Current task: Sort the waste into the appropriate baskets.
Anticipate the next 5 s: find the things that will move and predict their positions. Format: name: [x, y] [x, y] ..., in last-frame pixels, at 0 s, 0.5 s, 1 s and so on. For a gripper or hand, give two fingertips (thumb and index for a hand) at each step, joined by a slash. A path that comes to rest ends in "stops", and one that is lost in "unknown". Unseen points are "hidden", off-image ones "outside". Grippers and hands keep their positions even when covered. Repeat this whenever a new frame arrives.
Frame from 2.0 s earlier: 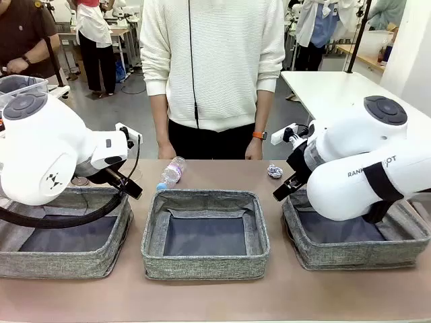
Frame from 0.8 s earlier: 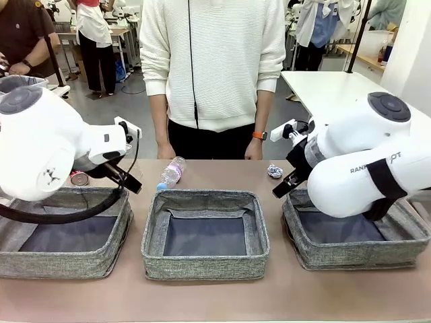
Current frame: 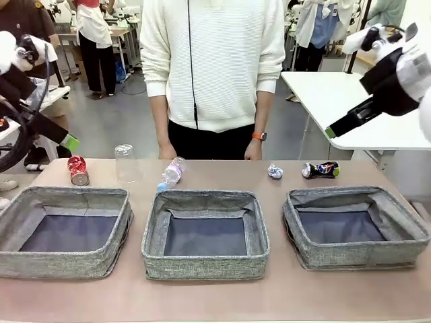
hand on the right: [246, 162]/[252, 171] [246, 161]/[252, 169] [246, 160]/[252, 168] [246, 159]/[252, 166] [249, 152]/[258, 162] [251, 145]/[264, 157] [253, 137]/[270, 153] stops
robot's left gripper: [70, 146]/[48, 131] outside outside outside outside stops
robot's right gripper: [357, 115]/[329, 132] [403, 133]/[394, 120] outside outside outside outside [401, 132]/[378, 122] [332, 151]/[304, 163] [322, 147]/[296, 159] [293, 164]/[271, 173] [288, 164]/[267, 172]

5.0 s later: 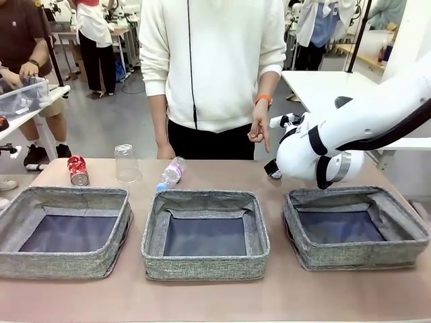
crumpled white paper ball: [275, 172] [275, 172] [275, 172] [276, 172] [279, 172] [296, 169] [315, 155] [295, 142] [258, 101] [209, 55] [209, 38]
hand on the left: [174, 162]/[168, 171] [174, 162]/[168, 171] [174, 162]/[168, 171] [174, 162]/[168, 171] [173, 162]/[168, 171] [171, 163]/[165, 172] [161, 164]/[155, 172] [149, 164]/[143, 172] [160, 164]/[153, 173] [172, 164]/[166, 172] [182, 161]/[176, 170]
hand on the right: [252, 136]/[268, 152] [252, 136]/[267, 153] [252, 136]/[267, 153] [251, 136]/[266, 153] [250, 137]/[265, 154] [245, 139]/[251, 149] [241, 161]/[245, 169] [236, 161]/[240, 170] [240, 163]/[245, 171] [246, 164]/[251, 172] [258, 164]/[261, 173]
robot's right gripper: [288, 164]/[267, 172] [291, 162]/[270, 169] [285, 168]/[270, 173] [279, 170]/[270, 173] [277, 171]/[275, 172] [285, 172]/[284, 172] [315, 152]/[313, 152] [295, 142]/[293, 142] [253, 91]/[251, 92] [204, 56]/[201, 56] [203, 40]/[201, 40]

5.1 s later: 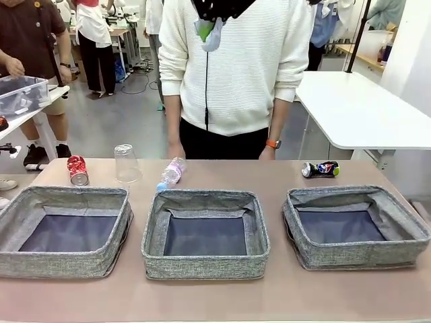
crumpled white paper ball: [209, 34] [205, 37] [205, 37] [205, 37] [205, 37] [205, 37] [175, 53] [127, 88] [62, 168] [70, 189] [69, 193]
hand on the left: [184, 161]/[178, 170] [180, 162]/[174, 171] [177, 163]/[172, 172] [178, 161]/[173, 170] [193, 119]/[194, 125] [139, 138]/[113, 153] [129, 143]/[97, 159] [130, 143]/[99, 160] [132, 144]/[101, 160] stops
hand on the right: [260, 164]/[263, 173] [253, 165]/[257, 174] stops
robot's right gripper: [205, 38]/[203, 38] [202, 40]/[199, 40] [202, 40]/[199, 40] [202, 40]/[199, 40] [202, 40]/[199, 40] [202, 40]/[199, 40] [202, 40]/[199, 40] [100, 108]/[97, 109] [54, 159]/[52, 161] [63, 192]/[62, 194] [65, 185]/[54, 198]

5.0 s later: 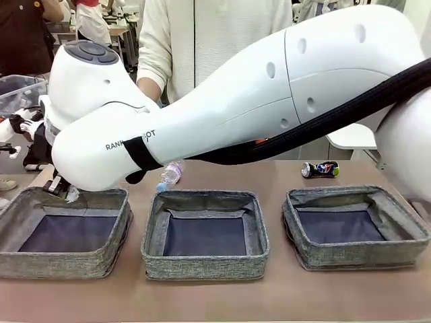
crumpled white paper ball: [69, 193] [84, 229] [94, 236] [100, 238] stops
hand on the left: [133, 145]/[104, 161] [133, 145]/[104, 161] [145, 152]/[129, 164] outside outside [158, 163]/[152, 172] [163, 163]/[158, 172] [171, 163]/[165, 172] [177, 163]/[172, 172] stops
hand on the right: [251, 163]/[255, 172] [251, 163]/[255, 172] [245, 162]/[250, 171] outside outside [235, 163]/[240, 172] [240, 163]/[244, 172] [246, 163]/[250, 172] stops
robot's right gripper: [65, 185]/[54, 198] [68, 181]/[53, 199] [78, 170]/[54, 197] [112, 171]/[77, 195] [209, 208]/[167, 230] [227, 204]/[191, 209] [272, 126]/[258, 100] [326, 149]/[331, 114] outside outside outside

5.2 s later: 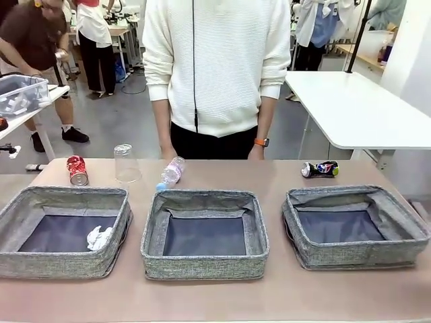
hand on the left: [176, 163]/[171, 172] [154, 155]/[149, 151] [119, 141]/[103, 146] [113, 143]/[91, 148] [114, 144]/[91, 149] [114, 144]/[92, 149] [114, 144]/[92, 150] [115, 144]/[94, 151] stops
robot's left gripper: outside outside outside outside [2, 148]/outside [54, 154]/[35, 150] [61, 154]/[39, 153] [80, 154]/[53, 157] [79, 162]/[51, 164] [84, 171]/[57, 173] [83, 173]/[64, 175]

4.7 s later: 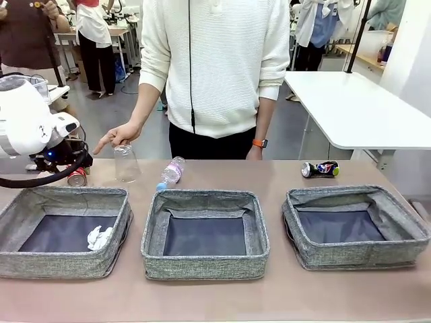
dented red soda can: [77, 173] [76, 173] [75, 172] [65, 164] [30, 139] [22, 108] [72, 80] [123, 52] [158, 65] [179, 45] [192, 14]
hand on the left: [115, 145]/[94, 153] [114, 145]/[93, 154] [114, 146]/[93, 154] [114, 145]/[94, 154] [126, 150]/[111, 157] [143, 159]/[136, 162] [150, 161]/[143, 167] [157, 164]/[151, 172] [170, 163]/[165, 172] [176, 163]/[170, 172] [176, 164]/[171, 172]
hand on the right: [247, 164]/[251, 172] [246, 164]/[251, 172] [246, 164]/[250, 172] [244, 164]/[249, 172] [239, 164]/[243, 172] [234, 163]/[238, 172] [235, 163]/[240, 172] [236, 163]/[241, 172] [245, 163]/[250, 172] [249, 164]/[253, 173] [251, 165]/[255, 174]
robot's left gripper: [86, 172]/[59, 174] [77, 174]/[72, 174] [76, 172]/[72, 172] [77, 171]/[68, 172] [20, 129]/[9, 132] outside [6, 110]/outside [135, 49]/[116, 58] [182, 69]/[158, 77] [203, 40]/[181, 51] [207, 14]/[189, 27]

